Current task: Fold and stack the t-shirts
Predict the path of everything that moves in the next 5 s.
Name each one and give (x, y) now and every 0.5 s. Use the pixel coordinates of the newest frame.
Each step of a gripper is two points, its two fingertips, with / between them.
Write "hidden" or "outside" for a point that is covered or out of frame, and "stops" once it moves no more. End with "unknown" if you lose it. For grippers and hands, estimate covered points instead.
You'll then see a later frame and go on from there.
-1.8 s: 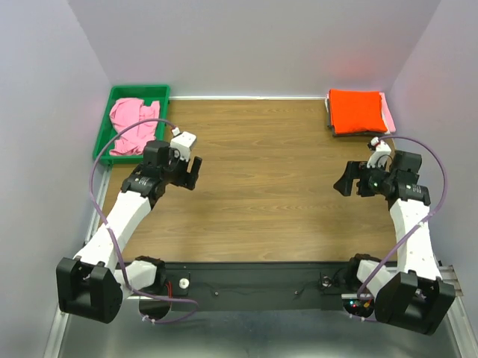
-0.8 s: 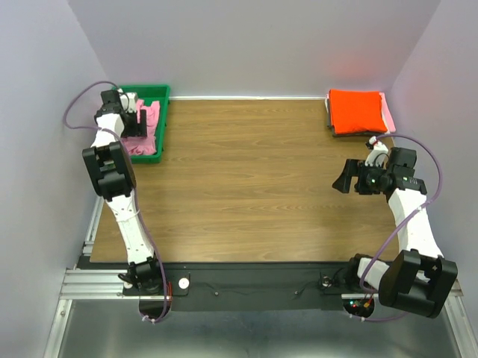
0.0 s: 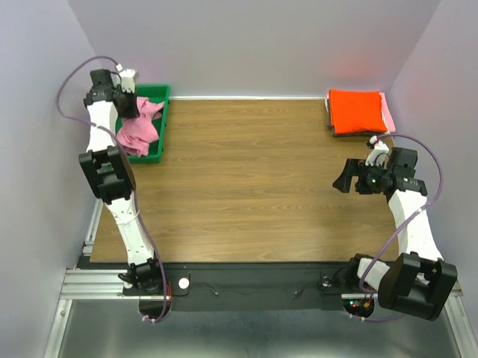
pink t-shirt: (138, 125) (209, 101) (240, 148) (263, 183) (262, 183) (258, 183) (252, 183) (252, 182) (252, 181) (252, 180) (252, 176)
robot's left gripper: (140, 113)/(140, 113) (202, 69)/(202, 69) (197, 137)/(208, 149) (196, 176)/(206, 189) (205, 183)/(206, 184) (178, 160)/(178, 160) (176, 151)/(176, 151) (202, 135)/(209, 143) (279, 211)/(280, 225) (283, 227)/(283, 227) (205, 163)/(205, 163)
robot's right gripper: (334, 183)/(354, 184) (335, 182)/(356, 182) (335, 181)/(356, 180) (329, 183)/(347, 183) (317, 175)/(329, 173) (331, 172)/(331, 172) (339, 180)/(339, 180) (334, 175)/(334, 175) (335, 176)/(335, 176) (336, 176)/(336, 176) (343, 172)/(343, 172)

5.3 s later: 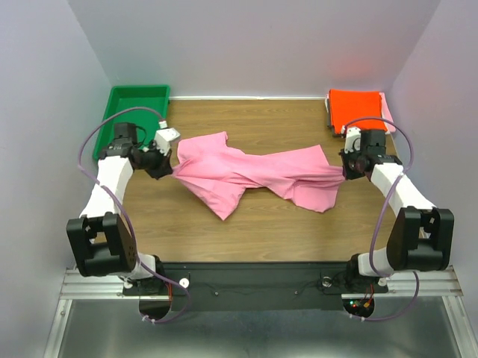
pink t-shirt: (252, 173) (254, 175) (252, 176) (252, 176) (252, 176) (252, 175) (252, 175) (252, 175) (247, 151) (254, 115) (255, 108)
robot's left gripper: (174, 171)/(174, 171) (167, 198)/(167, 198) (166, 191)/(169, 195) (164, 178)/(170, 184) (182, 175)/(187, 180) (200, 163)/(204, 168) (202, 174)/(206, 179) (202, 170)/(202, 170) (188, 113)/(188, 113) (167, 60)/(167, 60) (159, 55)/(159, 55)
robot's right gripper: (347, 173)/(347, 173) (339, 170)/(342, 170) (334, 181)/(341, 176) (312, 219)/(318, 211) (317, 215)/(317, 215) (318, 212)/(318, 212) (319, 211)/(319, 211) (321, 208)/(321, 208) (343, 150)/(343, 150) (358, 92)/(358, 92) (366, 74)/(366, 74)

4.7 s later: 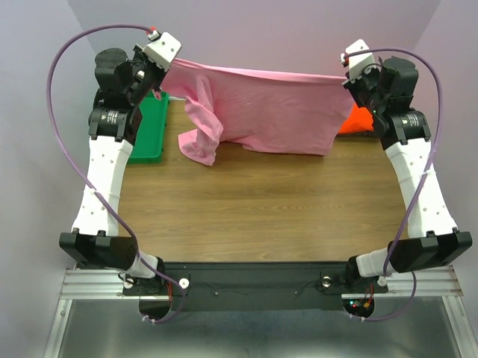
pink t-shirt: (255, 109) (255, 107) (255, 102) (250, 22) (250, 115) (258, 161) (265, 179) (265, 179) (264, 184) (258, 192) (258, 192)
robot's left gripper: (161, 56)/(161, 56) (156, 55)/(156, 55) (164, 34)/(164, 34) outside (173, 135)/(173, 135) (201, 198)/(201, 204) (192, 176)/(195, 182) (200, 160)/(207, 164) (189, 177)/(189, 177) (187, 141)/(193, 146) (193, 151)/(201, 157)
robot's right gripper: (363, 80)/(363, 80) (369, 73)/(369, 73) (348, 54)/(348, 54) outside (339, 143)/(339, 143) (346, 191)/(350, 184) (336, 190)/(345, 174) (337, 175)/(346, 169) (335, 178)/(342, 172) (342, 165)/(356, 158) (342, 169)/(356, 165)

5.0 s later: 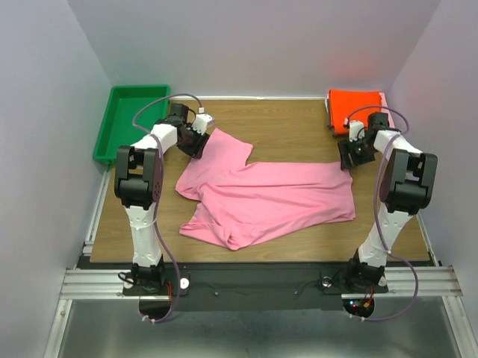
pink t-shirt: (258, 192) (258, 192) (258, 191) (257, 189) (257, 188) (257, 188) (257, 151) (254, 78) (255, 133) (257, 187) (258, 213)
robot's left gripper: (193, 151)/(201, 157) (201, 138)/(209, 144) (207, 144)/(210, 146) (200, 145)/(200, 145) (200, 145)/(200, 145) (200, 145)/(200, 145) (188, 106)/(188, 106) (138, 24)/(138, 24) (79, 48)/(79, 48) (115, 77)/(115, 77) (192, 138)/(192, 138)
robot's right gripper: (342, 169)/(356, 165) (343, 165)/(353, 163) (345, 163)/(345, 163) (343, 163)/(343, 163) (334, 161)/(346, 159) (339, 160)/(339, 160) (349, 120)/(349, 120) (398, 52)/(398, 52) (460, 40)/(460, 40) (421, 70)/(421, 70) (345, 138)/(345, 138)

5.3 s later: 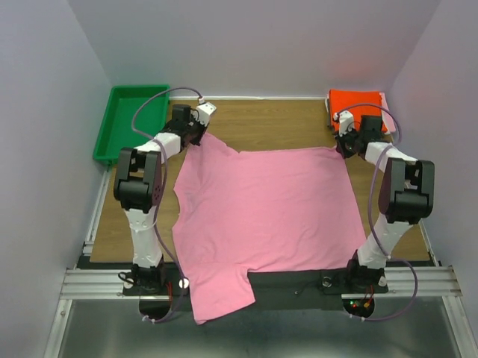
pink t-shirt: (259, 216) (258, 196) stops
robot's left gripper: (202, 135)/(202, 135) (194, 114)/(202, 120) (186, 145)/(194, 151) (182, 189)/(186, 192) (180, 157)/(188, 165) (185, 125)/(195, 130) (185, 123)/(195, 128) (186, 126)/(195, 131) (186, 123)/(196, 128) (188, 129)/(196, 133) (195, 128)/(195, 128)
robot's right gripper: (338, 148)/(338, 148) (337, 134)/(352, 128) (337, 160)/(352, 151) (335, 208)/(345, 201) (339, 161)/(352, 155) (336, 144)/(347, 144) (333, 140)/(344, 140) (327, 139)/(334, 139) (330, 139)/(331, 139) (330, 137)/(330, 137) (331, 134)/(331, 134)

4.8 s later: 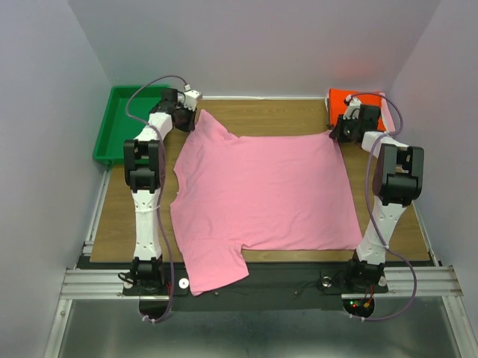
pink t-shirt: (257, 198) (257, 198) (257, 198) (257, 198) (257, 198) (258, 196) (259, 198) (259, 201) (259, 205) stops
robot's left gripper: (194, 128)/(195, 129) (195, 126)/(195, 126) (194, 121)/(195, 121) (192, 128)/(201, 132) (199, 129)/(199, 129) (193, 124)/(193, 124) (191, 134)/(191, 134) (189, 141)/(189, 141) (188, 157)/(188, 157) (189, 173)/(189, 173) (183, 156)/(189, 161)
robot's right gripper: (331, 135)/(331, 135) (331, 132)/(331, 132) (331, 132)/(331, 132) (331, 132)/(331, 132) (331, 133)/(331, 133) (332, 131)/(332, 131) (334, 128)/(334, 128) (337, 137)/(337, 137) (339, 148)/(339, 148) (336, 159)/(337, 158) (335, 158)/(346, 153)

